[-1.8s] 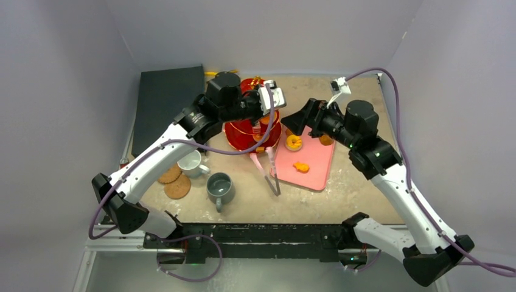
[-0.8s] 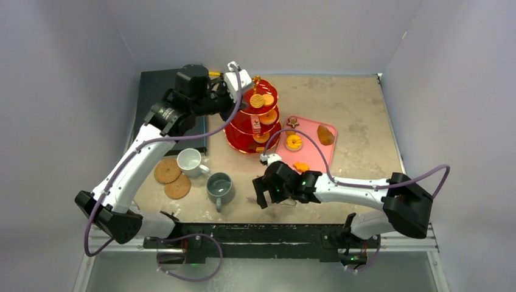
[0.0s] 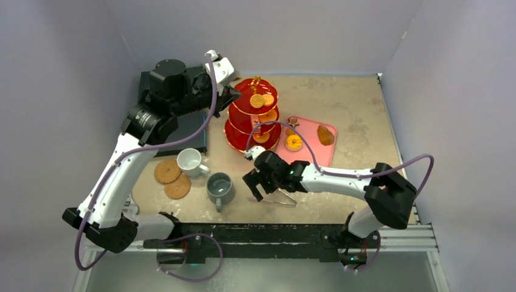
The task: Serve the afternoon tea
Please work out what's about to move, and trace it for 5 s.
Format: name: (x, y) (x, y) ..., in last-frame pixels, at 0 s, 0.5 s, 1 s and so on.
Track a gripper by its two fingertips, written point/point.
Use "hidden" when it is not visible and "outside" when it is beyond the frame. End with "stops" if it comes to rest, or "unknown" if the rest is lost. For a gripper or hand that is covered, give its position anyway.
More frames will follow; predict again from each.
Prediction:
pink-tipped metal tongs: (271, 193) (271, 193) (271, 197) (270, 206) (270, 213) (264, 210) (260, 202) (260, 198) stops
robot's right gripper: (254, 193)/(271, 178) (258, 194)/(276, 182) (264, 199)/(284, 192) (262, 211)/(281, 205) (259, 205)/(278, 196) (266, 201)/(269, 199) (264, 189)/(266, 188) (254, 182)/(277, 177) (254, 192)/(274, 184) (251, 195)/(271, 185) (247, 200)/(266, 189)

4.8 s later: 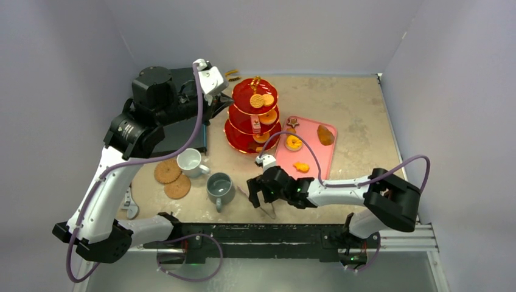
pink-tipped metal tongs: (260, 198) (252, 195) (249, 194) (250, 192) (251, 191) (255, 193) (271, 191) (291, 187) (299, 185) stops
robot's right gripper: (250, 198)/(268, 188) (240, 200)/(259, 188) (243, 197)/(258, 189) (239, 199)/(261, 189) (239, 186)/(261, 181) (242, 183)/(260, 179) (261, 184)/(281, 183) (283, 182)/(303, 184) (292, 176)/(313, 180) (291, 174)/(311, 178) (289, 177)/(306, 179)

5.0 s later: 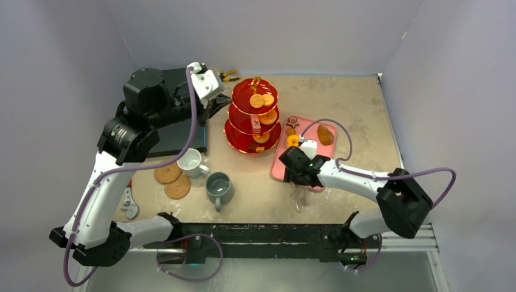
pink-tipped metal tongs: (298, 186) (293, 180) (286, 181) (257, 162) (254, 167) (254, 167) (254, 167) (254, 169) (258, 168) (259, 165) (260, 162)
robot's left gripper: (231, 98)/(232, 99) (234, 135)/(235, 138) (234, 144)/(234, 146) (244, 153)/(244, 156) (242, 155)/(242, 156) (239, 152)/(239, 153) (237, 151)/(237, 153) (237, 158)/(236, 162) (240, 168)/(239, 170) (239, 165)/(235, 172) (233, 163)/(232, 167)
robot's right gripper: (290, 177)/(307, 179) (283, 176)/(300, 175) (274, 177)/(288, 175) (259, 167)/(269, 161) (257, 177)/(272, 172) (257, 176)/(267, 175) (257, 173)/(257, 173) (263, 175)/(263, 175) (271, 171)/(271, 171) (269, 166)/(269, 166) (269, 162)/(269, 162)

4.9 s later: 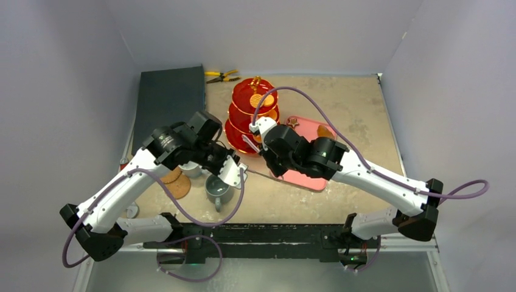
pink-tipped metal tongs: (260, 163) (261, 158) (249, 123) (254, 120) (257, 119) (257, 117) (257, 115) stops
robot's left gripper: (234, 162)/(232, 166) (236, 170)/(235, 171) (234, 141)/(235, 143) (237, 140)/(237, 142) (241, 147)/(241, 149) (244, 144)/(243, 147) (244, 141)/(244, 143) (245, 142)/(245, 145) (245, 142)/(245, 144) (245, 142)/(245, 144) (244, 138)/(244, 140)
robot's right gripper: (269, 163)/(269, 163) (257, 159)/(278, 143) (278, 139)/(296, 116) (249, 144)/(258, 120) (248, 137)/(252, 105) (249, 140)/(249, 106) (248, 141)/(247, 107) (245, 138)/(244, 105) (245, 133)/(247, 99) (244, 134)/(244, 102) (242, 131)/(242, 103)

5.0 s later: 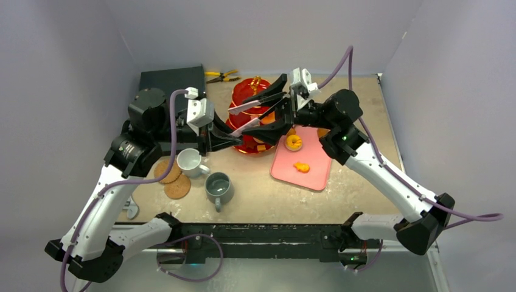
pink-tipped metal tongs: (256, 111) (254, 131) (243, 153) (231, 168) (231, 168) (231, 168) (231, 168) (231, 168) (239, 165) (235, 140) (227, 123)
robot's left gripper: (244, 138)/(244, 140) (228, 108)/(236, 131) (213, 86)/(230, 106) (218, 96)/(230, 112) (216, 104)/(227, 118) (213, 107)/(224, 121) (215, 109)/(224, 122) (214, 109)/(224, 122) (215, 110)/(225, 123) (218, 116)/(230, 132) (198, 108)/(217, 120)
robot's right gripper: (242, 130)/(243, 102) (245, 123)/(253, 99) (270, 128)/(288, 117) (252, 157)/(265, 147) (236, 171)/(243, 162) (238, 172)/(242, 165) (239, 164)/(248, 155) (243, 167)/(250, 158) (255, 169)/(255, 168) (258, 154)/(258, 154) (243, 117)/(244, 117)

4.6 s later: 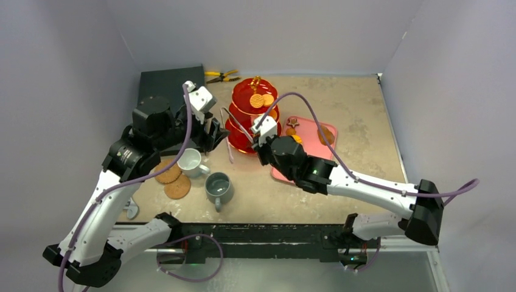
pink-tipped metal tongs: (234, 133) (225, 120) (216, 106) (218, 105) (228, 102) (259, 79) (276, 80) (251, 79) (240, 79) (243, 92) (241, 104)
robot's left gripper: (214, 115)/(229, 131) (196, 104)/(214, 114) (205, 109)/(209, 110) (201, 105)/(203, 106) (210, 106)/(230, 125) (227, 119)/(239, 142) (248, 109)/(246, 129) (247, 109)/(241, 125) (240, 131)/(239, 133) (245, 137)/(244, 139) (237, 140)/(236, 143)
robot's right gripper: (253, 142)/(254, 142) (242, 117)/(242, 117) (236, 124)/(236, 123) (247, 126)/(248, 126) (247, 121)/(247, 121) (276, 102)/(276, 102) (292, 100)/(292, 100) (266, 98)/(266, 97) (242, 92)/(247, 88) (243, 125)/(260, 92) (237, 122)/(251, 82)

